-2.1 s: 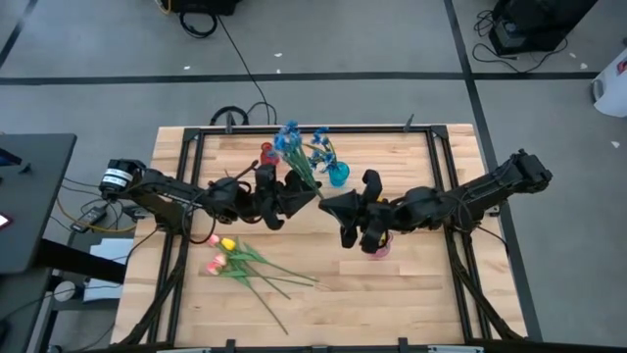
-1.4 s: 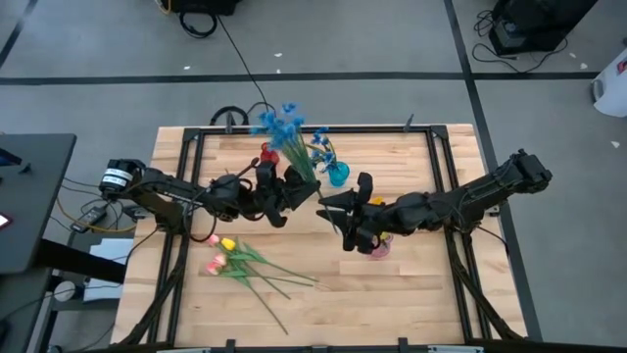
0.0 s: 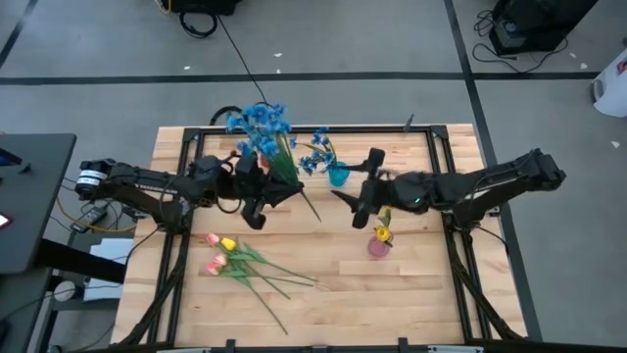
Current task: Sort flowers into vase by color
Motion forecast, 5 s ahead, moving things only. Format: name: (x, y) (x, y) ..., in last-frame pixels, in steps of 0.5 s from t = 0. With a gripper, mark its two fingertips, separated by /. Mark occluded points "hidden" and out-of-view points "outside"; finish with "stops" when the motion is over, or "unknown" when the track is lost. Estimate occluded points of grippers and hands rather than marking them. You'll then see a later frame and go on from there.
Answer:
large blue flower bunch: (270, 144) (279, 142) (284, 143) (291, 145) (267, 149) (272, 137) (284, 134) (284, 143) (282, 140) (281, 138) (290, 139)
robot's left gripper: (302, 185)/(302, 187) (309, 168)/(309, 169) (314, 168)/(314, 169) (317, 168)/(317, 170) (298, 154)/(302, 167) (290, 173)/(294, 188) (289, 166)/(294, 180) (308, 152)/(314, 166) (316, 147)/(321, 162) (318, 145)/(322, 156) (322, 155)/(323, 157)
robot's right gripper: (332, 191)/(337, 167) (325, 188)/(326, 168) (311, 183)/(312, 166) (308, 179)/(308, 170) (315, 168)/(316, 166) (328, 156)/(328, 156) (333, 157)/(333, 157) (324, 160)/(324, 159) (322, 160)/(322, 160) (322, 161)/(322, 160) (319, 171)/(319, 159)

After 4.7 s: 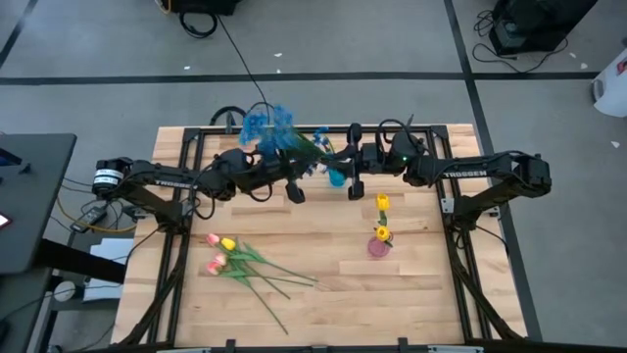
large blue flower bunch: (280, 137) (297, 140) (311, 141) (318, 133) (348, 122) (358, 120) (349, 125) (341, 131) (336, 136) (337, 139) (332, 148)
small blue flower sprig: (317, 154) (317, 154) (317, 154) (317, 154) (317, 154) (317, 154) (317, 157) (315, 160) (312, 163) (315, 168) (330, 186)
robot's left gripper: (319, 149)/(320, 152) (326, 158)/(326, 160) (326, 161)/(326, 162) (323, 157)/(325, 168) (310, 174)/(312, 186) (303, 205)/(304, 217) (296, 205)/(298, 216) stops
robot's right gripper: (321, 162)/(321, 159) (318, 173)/(317, 158) (317, 167)/(317, 159) (319, 163)/(319, 162) (339, 153)/(340, 151) (345, 150)/(345, 148) (338, 151)/(338, 149) (333, 158)/(333, 156) (331, 165)/(332, 160) (331, 166)/(333, 159) (331, 171)/(332, 166)

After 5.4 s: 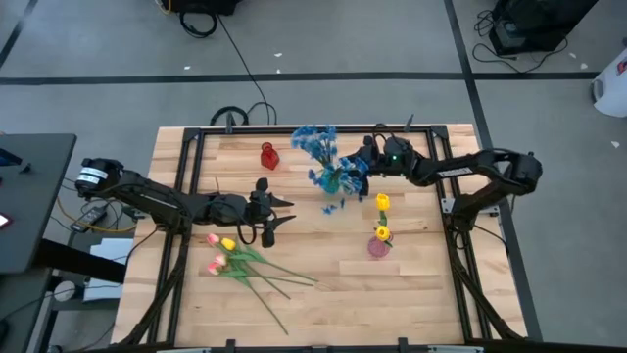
yellow tulip: (261, 259) (261, 259) (261, 259) (261, 259) (268, 245) (276, 221) (285, 154) (293, 126) (300, 124) stops
robot's left gripper: (294, 205)/(296, 216) (275, 245)/(272, 255) (266, 251)/(263, 261) (263, 253)/(261, 261) (263, 251)/(263, 253) (281, 219)/(281, 221) (284, 145)/(284, 147) (296, 125)/(296, 126) (307, 121)/(308, 122) stops
robot's right gripper: (337, 170)/(339, 160) (360, 166)/(363, 157) (360, 169)/(363, 160) (359, 170)/(362, 161) (364, 171)/(368, 163) (378, 140)/(386, 133) (360, 131)/(364, 119) (347, 138)/(350, 122) (330, 121)/(332, 111) (317, 118)/(316, 114) (312, 111)/(312, 110)

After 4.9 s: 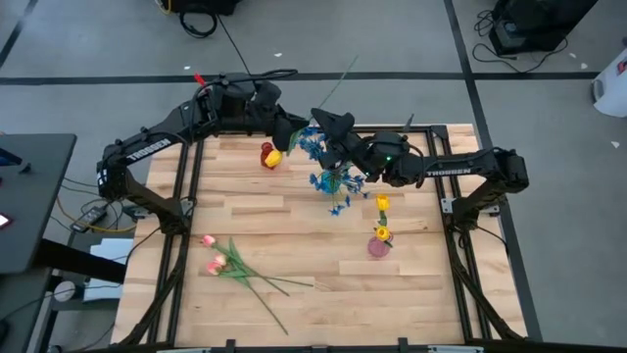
yellow tulip: (303, 126) (301, 130) (326, 137) (367, 145) (409, 153) (430, 160) (408, 179) (405, 198) (396, 215) (386, 223) (384, 220)
pink glass vase: (379, 245) (379, 245) (379, 245) (379, 245) (379, 245) (379, 245) (379, 245) (379, 245) (378, 244) (376, 239) (374, 232)
yellow tulip: (382, 214) (382, 214) (382, 214) (382, 214) (382, 214) (382, 214) (382, 214) (382, 214) (381, 212) (379, 205) (378, 197)
yellow tulip: (382, 235) (382, 235) (382, 235) (382, 235) (382, 235) (382, 235) (382, 235) (382, 235) (379, 232) (373, 223) (372, 212)
robot's left gripper: (307, 122)/(308, 123) (310, 115)/(312, 119) (286, 106)/(289, 119) (288, 154)/(291, 169) (304, 222)/(303, 236) (315, 259)/(313, 272) (329, 266)/(329, 280) (328, 266)/(329, 280) stops
robot's right gripper: (313, 111)/(313, 109) (316, 107)/(316, 107) (321, 124)/(321, 123) (357, 137)/(357, 136) (391, 166)/(391, 166) (434, 174)/(433, 173) (399, 200)/(399, 200) (398, 212)/(398, 212) (389, 227)/(389, 226) (377, 226)/(377, 225) (374, 212)/(375, 211)

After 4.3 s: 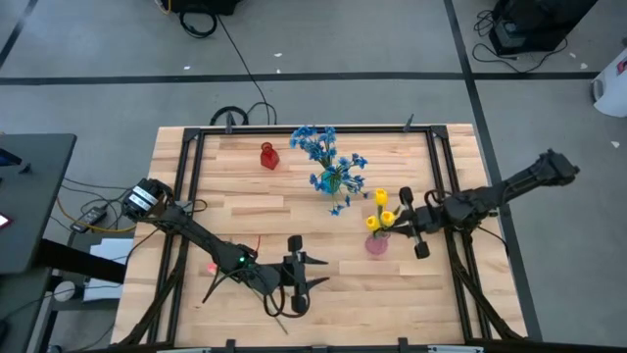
pink glass vase: (377, 242) (375, 235) (373, 228) stops
yellow tulip: (380, 209) (379, 200) (377, 192) (376, 186) stops
yellow tulip: (373, 227) (372, 217) (371, 206) (371, 198) stops
pink tulip: (252, 276) (252, 276) (252, 276) (252, 276) (252, 276) (251, 276) (253, 274) (266, 259) (277, 212) (281, 175) (283, 155)
pink tulip: (241, 263) (241, 263) (241, 263) (241, 263) (241, 263) (241, 263) (243, 264) (254, 271) stops
robot's left gripper: (328, 263)/(329, 277) (328, 261)/(330, 275) (328, 261)/(330, 275) (316, 254)/(318, 268) (274, 265)/(273, 277) (261, 266)/(260, 277) (255, 271)/(255, 272) (267, 258)/(266, 259) (280, 210)/(281, 211) (291, 173)/(291, 174) (296, 155)/(295, 156)
robot's right gripper: (382, 230)/(381, 229) (374, 212)/(374, 211) (375, 216)/(375, 210) (382, 222)/(382, 213) (387, 225)/(387, 216) (386, 224)/(387, 215) (386, 229)/(386, 220) (390, 239)/(387, 229) (403, 216)/(397, 204) (355, 189)/(354, 179) (338, 183)/(336, 176)

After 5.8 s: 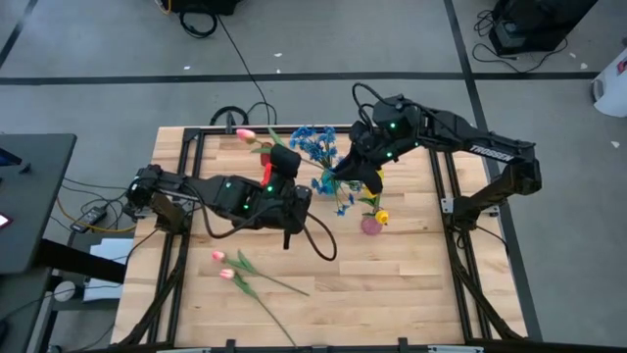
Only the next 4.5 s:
pink tulip: (285, 153) (289, 151) (290, 157) (290, 159) (287, 160) (284, 161) (286, 159) (289, 160) (287, 167) (285, 174)
robot's left gripper: (297, 153)/(297, 154) (305, 149)/(304, 151) (319, 152)/(321, 163) (329, 191)/(330, 204) (327, 183)/(330, 196) (319, 171)/(323, 183) (317, 165)/(322, 178) (319, 170)/(323, 183) (317, 168)/(321, 180) (318, 173)/(319, 176)
robot's right gripper: (335, 179)/(334, 173) (331, 177)/(331, 177) (332, 173)/(332, 173) (330, 159)/(330, 159) (332, 153)/(333, 153) (321, 173)/(321, 172) (320, 180)/(320, 180) (329, 174)/(329, 173) (325, 184)/(325, 183) (326, 183)/(326, 182)

